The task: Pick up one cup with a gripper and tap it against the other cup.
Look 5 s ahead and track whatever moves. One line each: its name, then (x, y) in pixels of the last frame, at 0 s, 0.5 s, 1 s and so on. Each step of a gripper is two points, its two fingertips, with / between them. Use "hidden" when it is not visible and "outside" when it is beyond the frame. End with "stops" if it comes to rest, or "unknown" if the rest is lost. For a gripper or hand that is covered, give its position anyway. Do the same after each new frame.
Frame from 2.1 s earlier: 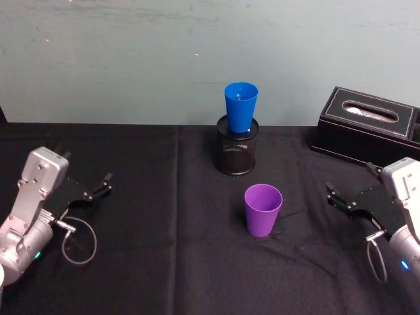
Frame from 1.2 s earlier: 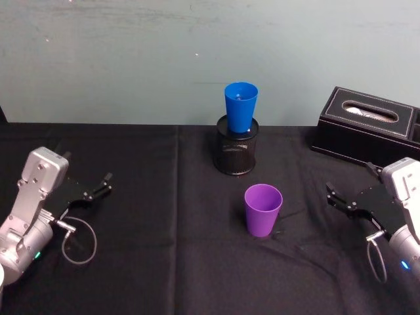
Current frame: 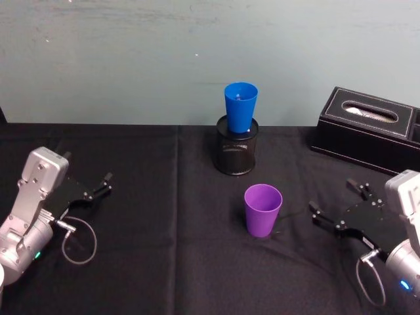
purple cup: (263, 210) (263, 210) (263, 210) (261, 209) (261, 208) (261, 208) (261, 208) (260, 207) (266, 199) (273, 190) (287, 177)
robot's right gripper: (312, 206)/(348, 184) (285, 228)/(318, 205) (262, 228)/(294, 205) (245, 224)/(275, 200) (240, 221)/(270, 197) (238, 214)/(267, 190) (238, 213)/(266, 191) (241, 211)/(263, 193) (244, 205)/(266, 188) (254, 189)/(277, 173) (266, 175)/(290, 161)

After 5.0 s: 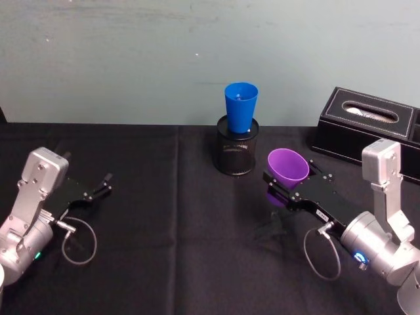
purple cup: (287, 177) (286, 177) (285, 177) (285, 177) (285, 177) (285, 177) (283, 171) (279, 160) (275, 147) (269, 132) (264, 123)
robot's right gripper: (266, 175)/(290, 161) (265, 176)/(290, 162) (265, 176)/(289, 162) (265, 176)/(289, 162) (265, 176)/(289, 162) (265, 176)/(289, 162) (265, 176)/(289, 162) (259, 166)/(284, 152) (254, 145)/(278, 132) (249, 128)/(272, 116) (244, 120)/(267, 108)

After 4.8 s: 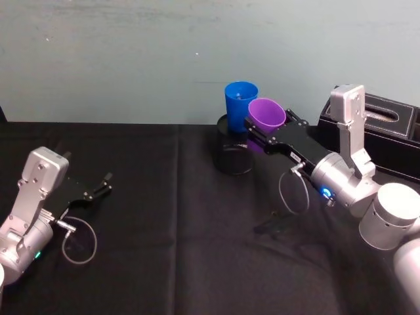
purple cup: (265, 125) (263, 120) (260, 116) (258, 112) (258, 112) (258, 112) (259, 117) (262, 127) (269, 137) (270, 139) (270, 152)
robot's right gripper: (246, 123)/(269, 111) (242, 117)/(265, 105) (240, 113)/(263, 101) (240, 110)/(262, 98) (239, 110)/(261, 97) (239, 110)/(261, 98) (240, 115)/(262, 103) (243, 126)/(266, 113) (251, 137)/(274, 124) (250, 136)/(273, 124) (249, 144)/(272, 131)

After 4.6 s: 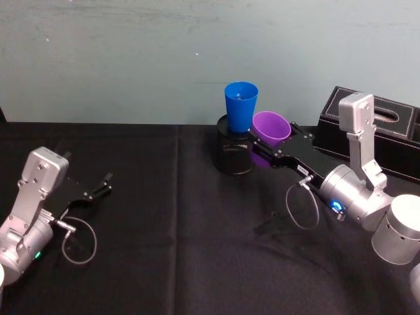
purple cup: (270, 138) (270, 156) (270, 173) (271, 187) (271, 200) (271, 208) stops
robot's right gripper: (250, 136)/(273, 124) (248, 148)/(272, 135) (249, 172)/(272, 158) (255, 189)/(278, 176) (251, 205)/(274, 191) (251, 207)/(274, 193) (248, 209)/(278, 190) (248, 209)/(278, 190) (248, 209)/(278, 190) (248, 209)/(278, 190) (246, 205)/(276, 185)

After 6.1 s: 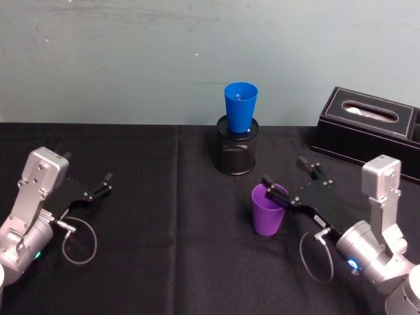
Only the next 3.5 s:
robot's right gripper: (266, 178)/(300, 161) (296, 166)/(333, 156) (303, 177)/(341, 167) (306, 182)/(344, 172) stops

